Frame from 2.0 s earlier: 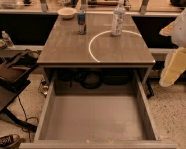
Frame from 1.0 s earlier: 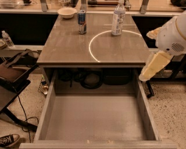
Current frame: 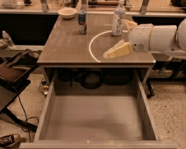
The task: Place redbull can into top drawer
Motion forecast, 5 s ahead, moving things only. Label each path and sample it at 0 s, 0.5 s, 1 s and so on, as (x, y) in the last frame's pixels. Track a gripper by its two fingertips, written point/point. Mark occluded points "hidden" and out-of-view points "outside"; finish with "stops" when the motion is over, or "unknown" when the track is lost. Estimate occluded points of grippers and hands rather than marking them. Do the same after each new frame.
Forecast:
blue and silver Red Bull can: (82, 22) (82, 22) (82, 22) (82, 22) (82, 22) (82, 22) (82, 22) (81, 22) (79, 23) (79, 20) (81, 13)
robot gripper: (105, 56)/(123, 22) (99, 51)/(118, 21) (90, 40)/(111, 22) (78, 35)/(100, 20) (72, 30)/(93, 17) (71, 29)/(91, 16) (72, 25)/(85, 17) (75, 23)/(81, 18) (74, 23)/(80, 19) (74, 21)/(80, 16) (75, 14)/(81, 7)

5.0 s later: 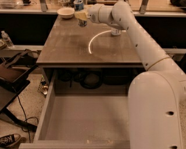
blue and silver Red Bull can: (81, 13) (92, 10) (110, 14) (123, 32) (135, 50) (139, 58) (127, 68) (107, 78) (93, 87) (86, 96) (83, 101)
robot gripper: (75, 14)/(81, 7) (86, 11)/(92, 5) (104, 15)/(110, 7) (116, 33)/(122, 25) (128, 51)/(135, 43) (133, 59)/(139, 51) (121, 70)/(127, 63) (102, 81)/(106, 72) (89, 91)/(92, 80) (81, 101)/(85, 90) (78, 106)/(82, 94)

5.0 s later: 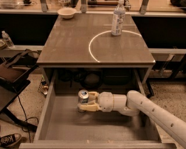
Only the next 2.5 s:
blue and silver Red Bull can: (83, 101) (82, 103) (81, 104) (80, 105) (78, 106) (76, 108)
robot gripper: (78, 106)/(82, 94) (77, 109)/(81, 96) (77, 111)/(80, 97) (76, 111)/(80, 97) (77, 115)/(80, 95) (79, 121)/(81, 90)

